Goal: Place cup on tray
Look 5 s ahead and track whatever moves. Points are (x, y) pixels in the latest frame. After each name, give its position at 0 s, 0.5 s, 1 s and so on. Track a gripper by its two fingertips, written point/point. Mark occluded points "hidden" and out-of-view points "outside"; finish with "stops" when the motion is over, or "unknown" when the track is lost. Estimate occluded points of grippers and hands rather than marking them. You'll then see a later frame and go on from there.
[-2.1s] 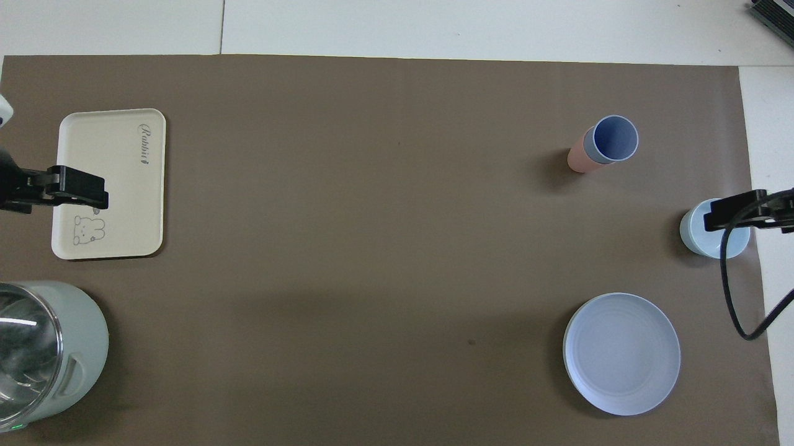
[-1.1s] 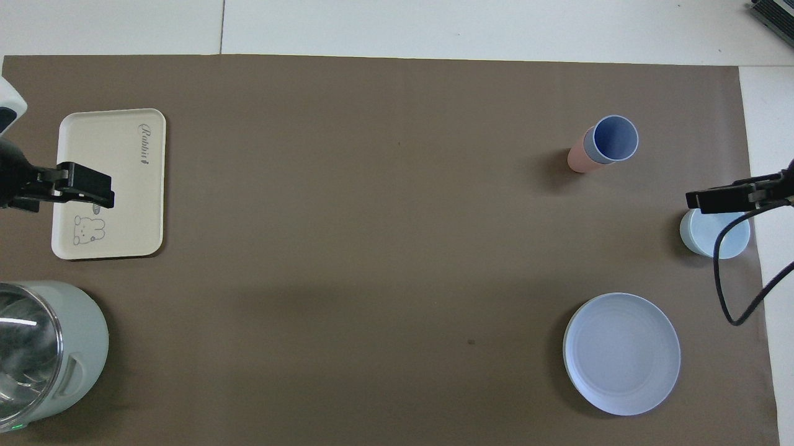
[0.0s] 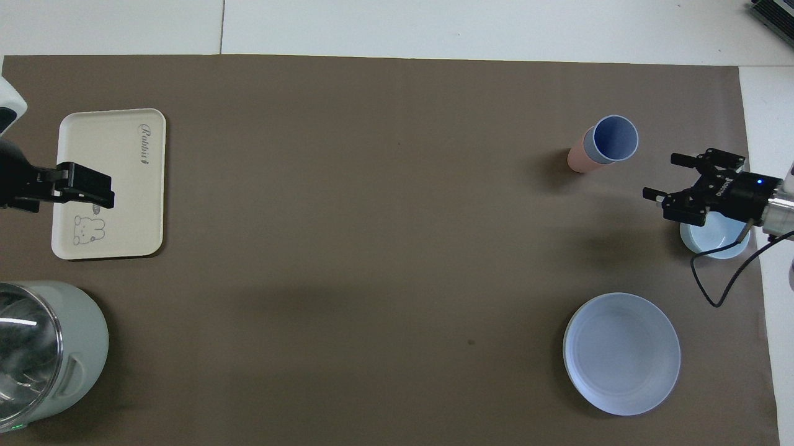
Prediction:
blue cup: (605, 144) (605, 144) (605, 144) (605, 144) (605, 144) (606, 142) (608, 139) (611, 132) (628, 125) (601, 137) (536, 156)
pink cup: (598, 149) (598, 149) (598, 149) (598, 149) (598, 149) (598, 147) (598, 145) (601, 140) (624, 137) (606, 147) (553, 163)
robot's left gripper: (106, 199)/(35, 204) (106, 199)/(35, 204) (106, 199)/(35, 204) (106, 199)/(35, 204) (106, 199)/(35, 204) (106, 199)/(35, 204) (106, 199)/(35, 204) (121, 193)/(53, 199) (243, 135)/(200, 162) (427, 133)/(390, 160) (488, 132)/(459, 152)
robot's right gripper: (671, 158)/(645, 190) (650, 154)/(625, 186) (633, 153)/(607, 183) (614, 145)/(588, 174) (615, 135)/(587, 165) (610, 132)/(581, 161) (607, 129)/(582, 154) (618, 120)/(593, 149) (642, 123)/(616, 156) (596, 137)/(569, 174) (551, 153)/(526, 194)

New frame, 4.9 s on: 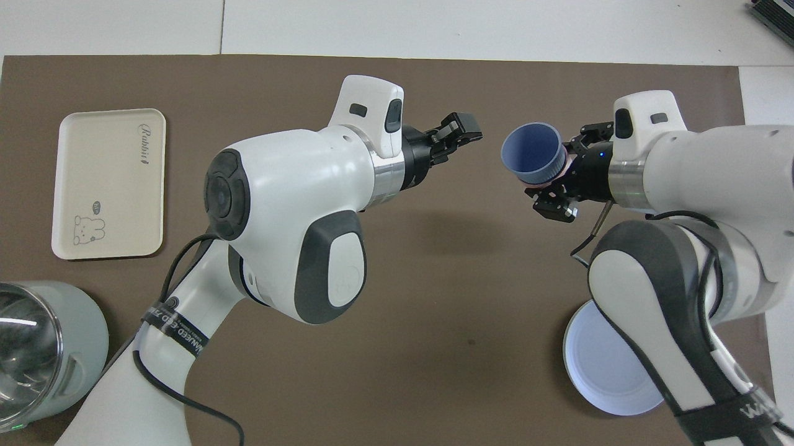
blue cup: (538, 155) (531, 160) (530, 163) (402, 121) (283, 100) (152, 107) (88, 141) stops
pink cup: (556, 162) (547, 167) (546, 170) (553, 170) (569, 164) (603, 149) (613, 141) (602, 149) (605, 159) stops
robot's left gripper: (477, 129)/(445, 151) (509, 158)/(485, 172) (505, 167)/(501, 169) (412, 120)/(409, 123) (204, 92)/(201, 94) (59, 119)/(56, 120) (63, 141)/(60, 142) (64, 141)/(61, 141) (75, 132)/(42, 141) (87, 129)/(33, 131) (146, 151)/(84, 140)
robot's right gripper: (559, 150)/(534, 190) (552, 153)/(528, 195) (552, 156)/(528, 198) (553, 155)/(529, 197) (597, 143)/(572, 185) (620, 122)/(595, 157) (617, 125)/(591, 154) (612, 135)/(589, 161) (617, 138)/(589, 168) (633, 126)/(604, 155) (662, 131)/(632, 159)

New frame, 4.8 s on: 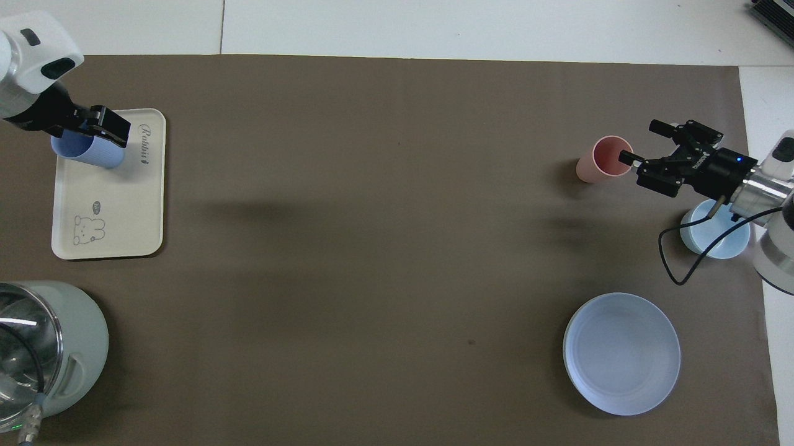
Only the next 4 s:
robot's left gripper: (119, 139)/(59, 131) (156, 146)/(92, 138) (102, 156)/(36, 155) (102, 155)/(36, 154) (92, 154)/(22, 152) (99, 153)/(29, 152) (98, 154)/(27, 153) (104, 177)/(35, 176) (103, 177)/(34, 176)
robot's right gripper: (650, 125)/(621, 154) (678, 135)/(643, 163) (664, 135)/(622, 160) (646, 149)/(596, 168) (671, 186)/(611, 196) (749, 216)/(678, 219) (769, 218)/(699, 217) (778, 224)/(707, 224) (779, 225)/(708, 225)

